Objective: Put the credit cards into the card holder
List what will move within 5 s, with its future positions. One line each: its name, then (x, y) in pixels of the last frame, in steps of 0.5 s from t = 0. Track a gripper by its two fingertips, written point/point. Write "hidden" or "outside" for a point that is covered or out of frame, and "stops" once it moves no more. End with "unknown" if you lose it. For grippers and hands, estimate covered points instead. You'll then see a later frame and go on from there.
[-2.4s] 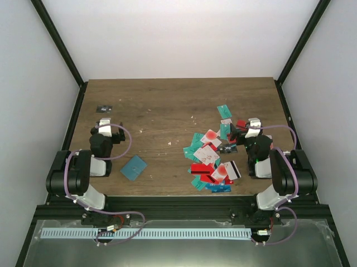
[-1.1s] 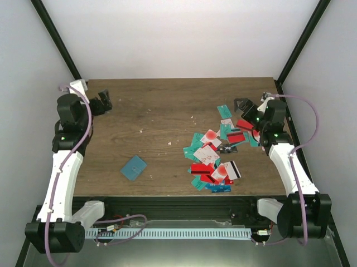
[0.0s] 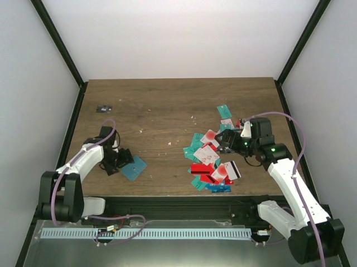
blue card holder: (134, 167) (137, 168) (139, 168) (147, 169) (161, 171) (163, 170) (165, 168) (166, 167) (168, 167) (174, 156) (180, 150)
robot's left gripper: (119, 170)/(133, 162) (133, 181)/(148, 174) (123, 171)/(142, 166) (128, 170)/(144, 166) (151, 174)/(167, 171) (149, 172)/(161, 170) (151, 179)/(159, 177) (158, 177)/(165, 175) (163, 175)/(163, 175) (169, 162)/(170, 162) (176, 157)/(176, 157)
robot's right gripper: (215, 137)/(231, 145) (217, 141)/(233, 148) (218, 144)/(234, 151) (219, 146)/(235, 153) (220, 148)/(236, 155) (221, 149)/(237, 155) (217, 147)/(234, 154) (217, 147)/(233, 154) (215, 146)/(230, 152) (205, 151)/(214, 156) (194, 159)/(200, 160)

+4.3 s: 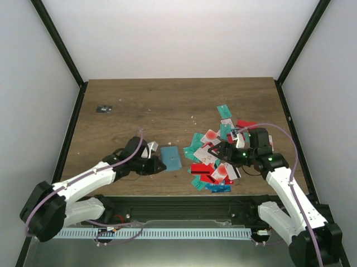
blue card holder: (171, 159) (178, 152) (184, 147) (182, 138) (180, 133) (183, 130) (185, 128) (181, 132) (180, 135) stops
robot's left gripper: (165, 168)/(166, 167) (174, 159)/(174, 158) (177, 157)/(178, 157) (176, 153)/(182, 151) (171, 136)/(174, 138) (175, 132)/(175, 133) (178, 126)/(178, 126) (175, 135)/(175, 135) stops
robot's right gripper: (208, 151)/(220, 157) (197, 158)/(204, 160) (188, 156)/(192, 156) (187, 150)/(188, 150) (185, 141)/(185, 140) (189, 139)/(188, 139) (185, 125)/(187, 123) (188, 130)/(201, 128) (179, 133)/(195, 129) (180, 136)/(195, 132) (179, 136)/(194, 132)

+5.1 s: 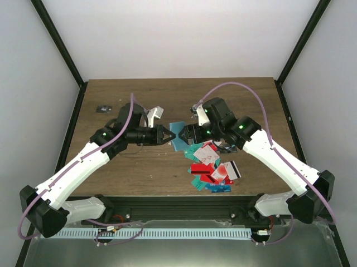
blue card holder: (180, 136) (179, 137) (180, 135) (178, 139) (178, 141) (177, 142) (177, 151) (174, 159) stops
robot's left gripper: (174, 136)/(175, 136) (174, 136)/(175, 136) (174, 135)/(175, 135) (172, 139)/(173, 139) (173, 140)/(173, 140) (172, 142)/(172, 142) (172, 147)/(172, 147) (167, 158)/(168, 158) (153, 158)/(163, 157) (160, 162)/(170, 163) (163, 160)/(169, 161)
robot's right gripper: (179, 136)/(194, 132) (182, 136)/(197, 133) (197, 143)/(214, 141) (196, 147)/(209, 143) (187, 146)/(195, 144) (189, 144)/(190, 143) (187, 151)/(187, 151) (184, 163)/(184, 163) (181, 166)/(182, 166) stops

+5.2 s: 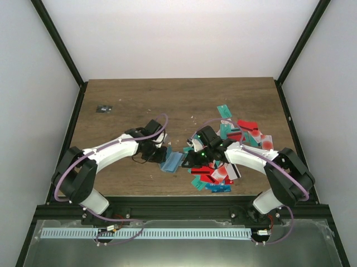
blue card holder: (171, 160) (167, 164) stops
robot's left gripper: (163, 160)/(165, 160) (154, 165)/(154, 165) (144, 168)/(151, 167) (147, 155)/(155, 153) (177, 154)/(184, 154) (195, 160)/(203, 162) (195, 164)/(203, 167) (199, 180)/(206, 183) (201, 169)/(207, 171) (196, 170)/(198, 171) (196, 171)/(196, 171)
robot's right gripper: (183, 165)/(183, 165) (184, 168)/(184, 168) (181, 166)/(183, 166) (184, 158)/(192, 158) (205, 168)/(225, 175) (212, 180)/(231, 192) (210, 183)/(228, 194) (207, 184)/(223, 197) (210, 174)/(226, 186) (212, 171)/(229, 181) (212, 170)/(228, 178)

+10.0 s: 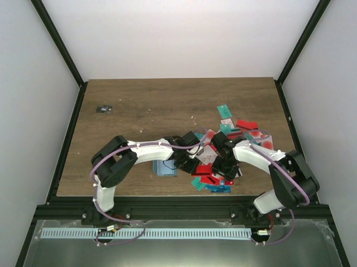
red card with black stripe: (201, 170) (201, 171) (201, 171) (202, 176) (208, 188) (210, 191) (209, 185) (208, 175) (206, 153) (204, 131) (202, 129)
red card with black stripe: (210, 179) (209, 180) (209, 180) (208, 182) (211, 185) (213, 186) (213, 179) (214, 168) (213, 146) (212, 124) (211, 121)
teal card: (199, 182) (199, 183) (199, 183) (198, 184) (201, 192) (204, 197) (203, 192) (200, 183) (198, 160) (194, 139) (193, 137)
blue card: (215, 185) (214, 185) (214, 186) (214, 187) hidden hidden hidden hidden hidden (202, 124) (201, 121)
white card with red circle: (220, 173) (220, 173) (220, 174) (220, 174) (222, 175) (222, 175) hidden hidden (214, 166) stops
robot's left gripper: (195, 172)/(195, 172) (194, 172)/(194, 172) (200, 161)/(203, 162) (199, 166)/(204, 168) (206, 183)/(210, 185) (207, 187)/(210, 189) (206, 186)/(210, 187) (203, 171)/(207, 171) (187, 148)/(193, 148) (178, 142)/(183, 140) (186, 139)/(188, 138)
robot's right gripper: (216, 175)/(224, 179) (213, 187)/(223, 191) (214, 192)/(228, 199) (211, 193)/(225, 202) (207, 190)/(219, 199) (210, 194)/(215, 198) (211, 193)/(213, 195) (207, 179)/(207, 179) (207, 158)/(207, 159) (206, 137)/(206, 138) (204, 135)/(204, 135)

